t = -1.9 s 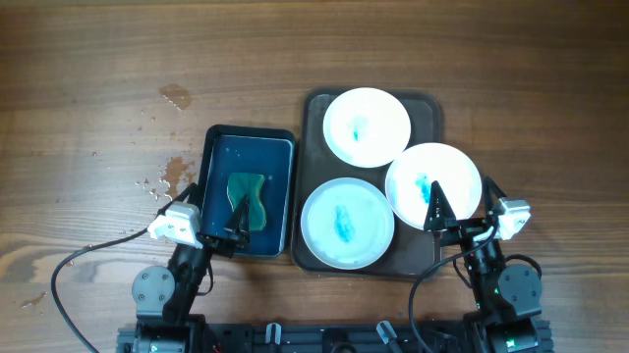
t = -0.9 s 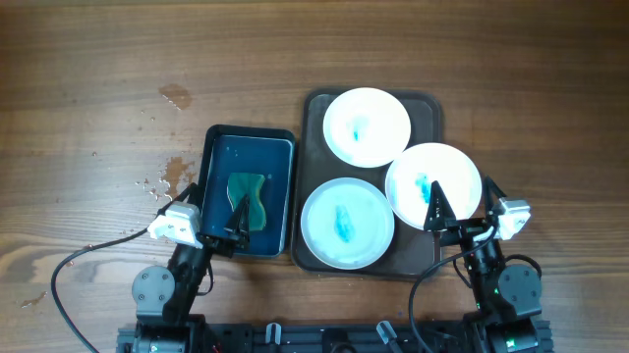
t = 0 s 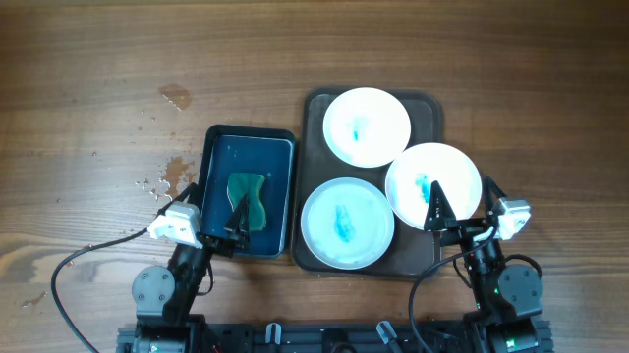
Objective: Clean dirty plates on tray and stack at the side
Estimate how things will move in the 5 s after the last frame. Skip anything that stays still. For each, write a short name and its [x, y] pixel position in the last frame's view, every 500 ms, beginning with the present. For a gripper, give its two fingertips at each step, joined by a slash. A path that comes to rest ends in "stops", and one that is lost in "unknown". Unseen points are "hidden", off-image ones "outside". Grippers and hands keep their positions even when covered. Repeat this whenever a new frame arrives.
light blue plate: [347, 224] [347, 224] [347, 224] [347, 224] [347, 224] [347, 224] [347, 224] [347, 224] [347, 224] [345, 214] [343, 207]
green and yellow sponge: [247, 202] [247, 202] [247, 202] [247, 202] [247, 204] [247, 206] [247, 207] [244, 209] [243, 214] [278, 193] [309, 192]
robot's left gripper: [197, 185]/[244, 195] [197, 185]/[244, 195] [193, 174]/[243, 191] [184, 137]/[235, 128] [239, 216]/[257, 209] [232, 190]/[253, 183] [224, 187]/[252, 180] [246, 205]/[248, 204] [249, 206]/[252, 206] [262, 173]/[262, 173] [359, 202]/[359, 202]
robot's right gripper: [435, 184]/[484, 179] [435, 184]/[484, 179] [437, 181]/[481, 174] [411, 141]/[462, 136] [380, 199]/[410, 200] [378, 195]/[409, 196] [386, 190]/[419, 191] [378, 224]/[404, 225] [375, 225]/[404, 226] [382, 219]/[383, 219] [387, 213]/[387, 214]

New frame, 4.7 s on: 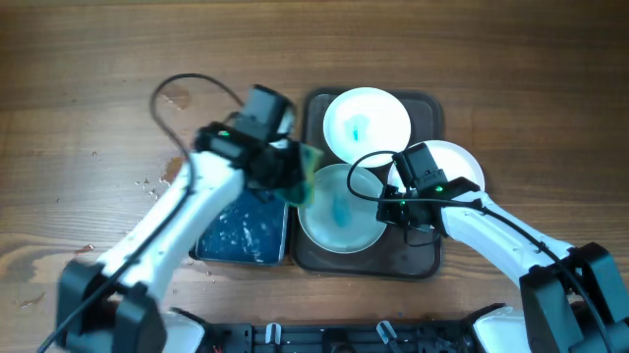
light blue plate: [343, 208] [343, 207] [348, 199] [346, 202] [345, 203] [345, 203] [345, 203] [345, 203] [342, 198] [327, 175] [292, 149]
white plate: [367, 127] [367, 127] [375, 117] stops
green and yellow sponge: [301, 176] [314, 203] [349, 197] [350, 207] [324, 205] [330, 209] [353, 207] [338, 205] [276, 185] [258, 196] [248, 202]
robot's left gripper: [297, 173]/[297, 173] [327, 209]/[327, 209] [353, 183]/[353, 183] [364, 209]/[364, 209] [304, 194]/[304, 194] [312, 192]/[312, 192] [334, 200]/[355, 201] [346, 207]/[346, 207] [259, 177]/[259, 177] [228, 190]/[264, 177] [157, 189]/[195, 156]
robot's right gripper: [387, 213]/[387, 213] [387, 214]/[387, 214] [389, 213]/[390, 213] [389, 214]/[389, 214] [388, 214]/[389, 214] [388, 214]/[389, 214] [388, 214]/[389, 214] [388, 214]/[389, 214] [381, 210]/[382, 210] [390, 193]/[391, 193] [321, 152]/[322, 152]

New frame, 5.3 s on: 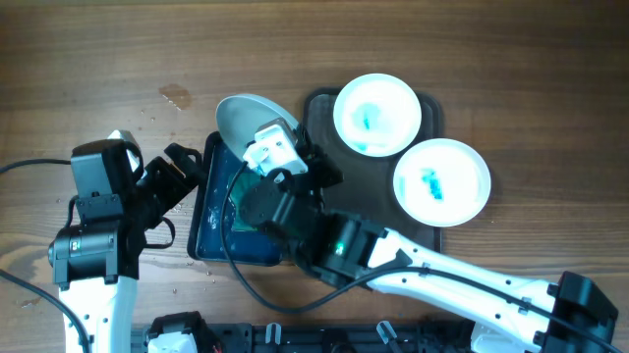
light blue plate: [258, 132] [260, 139] [310, 111] [465, 128] [517, 164] [497, 173] stops
white plate: [442, 182] [442, 182] [442, 182] [442, 182] [442, 182] [424, 185] [394, 190] [369, 195] [367, 201] stops
robot's left gripper: [160, 189]/[197, 156] [160, 189]/[197, 156] [160, 189]/[197, 156] [160, 189]/[197, 156] [160, 189]/[197, 156] [160, 189]/[197, 156] [160, 189]/[197, 156] [160, 187]/[197, 154] [241, 209]/[258, 204] [233, 192]/[252, 184] [233, 189]/[250, 184]
robot's right gripper: [301, 127]/[302, 127] [294, 135]/[294, 135] [309, 144]/[310, 144] [596, 154]/[597, 154] [536, 187]/[536, 187] [499, 154]/[518, 164] [485, 185]/[485, 185] [406, 209]/[407, 209] [407, 182]/[418, 181] stops

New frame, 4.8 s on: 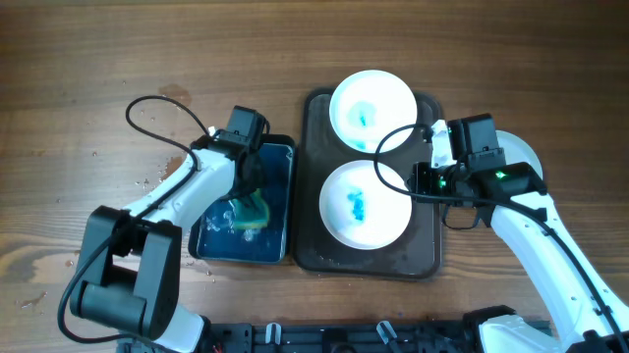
white plate: [366, 205] [366, 205] [366, 205] [356, 197] [355, 196] [356, 192] stops
green and yellow sponge: [250, 204] [250, 214] [253, 181] [346, 181] [332, 199] [374, 200] [342, 197] [338, 195] [351, 196] [348, 187] [286, 172]
robot's left gripper: [244, 185]/[244, 185] [239, 204]/[252, 200] [250, 175]/[250, 175] [344, 174]/[344, 174] [325, 189]/[325, 189] [384, 197]/[384, 197] [326, 186]/[326, 186] [341, 187]/[353, 188] [359, 175]/[359, 175] [357, 196]/[357, 196] [302, 160]/[302, 159]
robot's right gripper: [407, 183]/[417, 183] [411, 189]/[427, 190] [406, 193]/[420, 194] [397, 199]/[397, 199] stops

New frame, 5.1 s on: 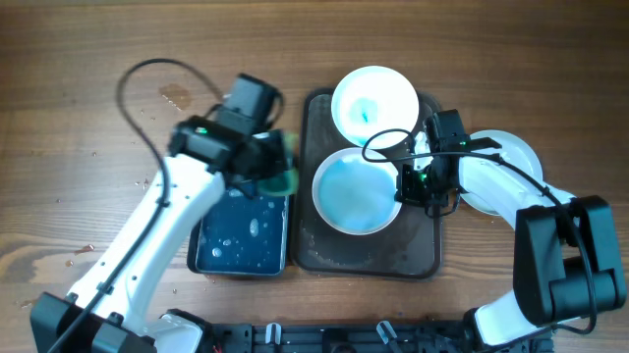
white plate: [358, 191] [366, 183] [310, 174] [247, 166] [249, 165] [253, 165] [257, 165] [299, 116] [494, 136] [497, 164] [497, 171]
green and yellow sponge: [278, 170] [250, 195] [242, 201] stops
robot's left gripper: [276, 161]/[276, 161] [228, 198]/[248, 191] [140, 176]/[185, 141] [123, 185]/[168, 148] stops
robot's right gripper: [398, 199]/[398, 199] [408, 199]/[408, 199] [335, 167]/[335, 166] [294, 149]/[294, 148] [290, 157]/[290, 156] [287, 154]/[287, 154] [287, 154]/[287, 154] [354, 105]/[354, 105] [549, 162]/[549, 162] [525, 144]/[538, 156] [404, 99]/[424, 99]

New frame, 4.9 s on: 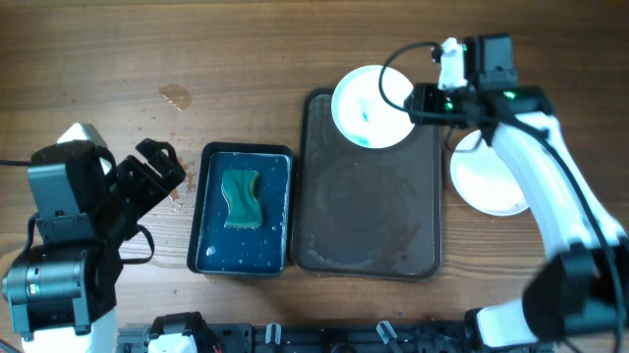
white plate: [375, 107] [381, 108] [378, 111] [374, 151] [354, 194] [352, 195] [352, 195] [352, 195] [352, 195] [353, 191] [355, 186]
green and yellow sponge: [242, 200] [242, 200] [242, 200] [242, 200] [242, 200] [242, 200] [242, 200] [243, 205] [244, 214] [275, 190] [306, 167]
robot's left gripper: [123, 185]/[168, 148] [123, 185]/[168, 148] [123, 185]/[168, 148] [123, 185]/[168, 148] [165, 194]/[204, 167] [241, 205]/[242, 205] [225, 182]/[248, 172] [227, 190]/[245, 184] [244, 208]/[244, 208] [236, 173]/[236, 173] [291, 154]/[291, 154]
robot's right gripper: [406, 103]/[427, 103] [411, 111]/[415, 112] [417, 112]/[417, 112] [425, 151]/[425, 151] [394, 195]/[406, 196] [396, 180]/[408, 179] [395, 180]/[409, 178] [395, 181]/[409, 180] [400, 176]/[416, 177] [393, 186]/[408, 186] [396, 187]/[397, 187]

